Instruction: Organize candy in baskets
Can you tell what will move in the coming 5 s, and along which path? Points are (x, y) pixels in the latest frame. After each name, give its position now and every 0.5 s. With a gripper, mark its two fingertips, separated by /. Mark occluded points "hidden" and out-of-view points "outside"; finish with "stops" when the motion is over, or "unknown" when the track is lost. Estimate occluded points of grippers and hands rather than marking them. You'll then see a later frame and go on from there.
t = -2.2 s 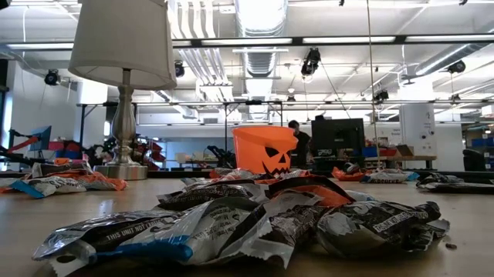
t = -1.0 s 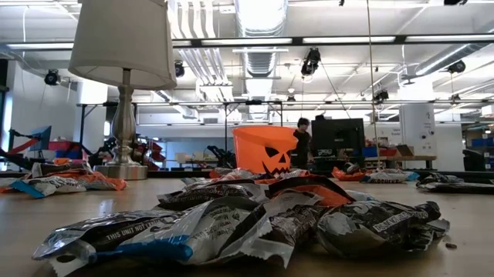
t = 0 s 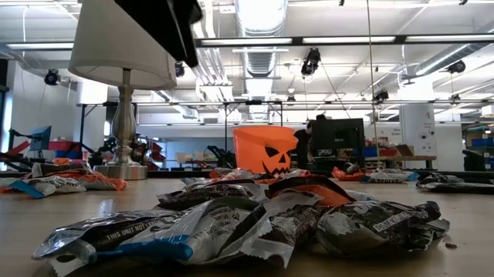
brown wrapped candy bar: hidden hidden hidden hidden hidden hidden hidden (165, 103) (88, 38) hidden hidden
robot's left gripper: (196, 67)/(185, 61) (219, 114)/(204, 109) (231, 109)/(218, 95) (225, 161)/(207, 148) (233, 194)/(217, 189) (227, 197)/(222, 196) (195, 187)/(195, 187) (164, 96)/(164, 96) (95, 35)/(95, 35) outside outside

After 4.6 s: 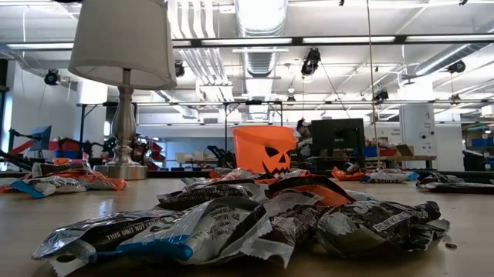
robot's left gripper: outside outside outside outside outside outside (19, 36)/(14, 30) (51, 36)/(53, 29) (73, 48)/(77, 43) (74, 49)/(78, 44) (78, 44)/(81, 39)
robot's right gripper: outside outside outside outside (387, 17)/(393, 30) (357, 59)/(365, 65) (373, 97)/(379, 99) (379, 124)/(379, 124) (379, 135)/(376, 135) (383, 145)/(381, 146) (385, 161)/(381, 162)

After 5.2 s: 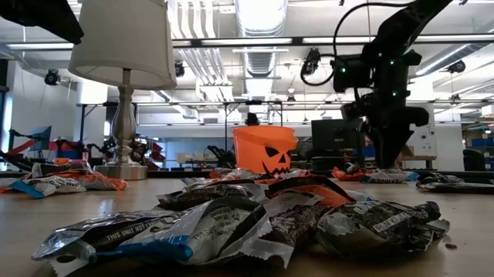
white and blue Hershey's candy: (389, 177) (391, 177) (391, 177) (391, 177) (394, 176) (395, 168) (399, 151) (406, 115) (418, 71) (471, 28) hidden
robot's right gripper: (386, 169)/(380, 168) (389, 176)/(386, 174) (384, 173)/(384, 173) (385, 174)/(385, 173) (389, 175)/(388, 173) (392, 184)/(391, 183) (394, 154)/(394, 154) (401, 117)/(402, 117) (411, 72)/(412, 72) (492, 17)/(492, 18) outside

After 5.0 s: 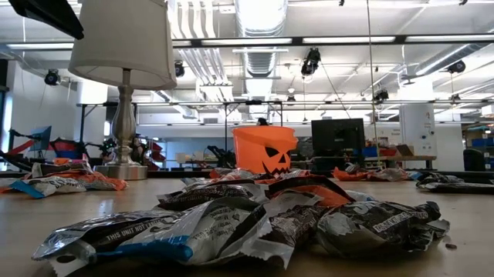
white and blue Hershey's candy: (48, 186) (48, 186) (48, 186) (48, 186) (48, 186) (48, 186) (48, 186) (47, 187) (46, 187) (60, 168) (96, 113)
robot's left gripper: (82, 37)/(81, 33) (81, 37)/(80, 33) (78, 36)/(76, 31) (76, 39)/(75, 29) (64, 57)/(70, 50) (41, 83)/(54, 79) (23, 129)/(39, 126) (32, 172)/(47, 168) (34, 195)/(48, 191) (51, 173)/(51, 173) (95, 115)/(95, 115)
robot's right gripper: outside outside outside outside (412, 51)/(420, 54) (390, 64)/(395, 66) (387, 68)/(390, 69) (388, 67)/(391, 69) (388, 67)/(391, 69) (387, 67)/(390, 69) (340, 43)/(345, 52)

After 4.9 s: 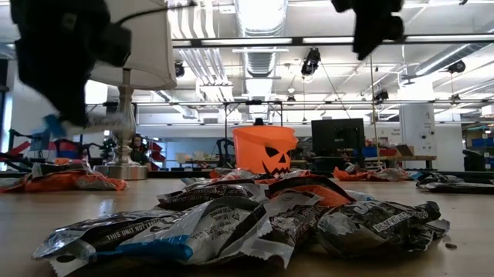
white and blue Hershey's candy: (85, 125) (139, 65) (171, 7) hidden hidden hidden hidden hidden (307, 5) hidden hidden
robot's left gripper: (83, 125)/(83, 125) (136, 67)/(136, 67) outside outside outside outside outside outside (174, 10)/outside (159, 30)/(155, 19) (153, 39)/(150, 29)
robot's right gripper: (354, 52)/(358, 59) (305, 5)/(309, 20) outside outside outside outside outside outside outside outside outside

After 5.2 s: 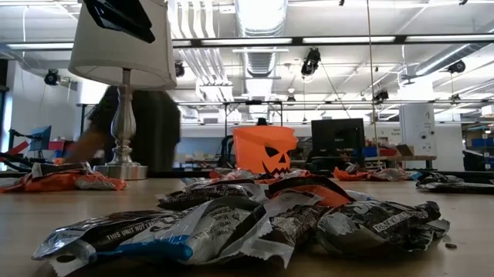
robot's left gripper: (153, 40)/(150, 29) (148, 44)/(145, 35) (141, 51)/(138, 44) (141, 50)/(137, 44) (142, 50)/(138, 42) (142, 50)/(138, 42) (143, 49)/(140, 40) (149, 48)/(147, 40) (154, 52)/(154, 44) (157, 56)/(159, 49) (157, 57)/(160, 50)
robot's right gripper: outside outside outside outside outside (414, 55)/(421, 62) (380, 85)/(386, 88) (364, 101)/(369, 103) (378, 142)/(381, 143) (387, 162)/(390, 161) (394, 170)/(397, 169)

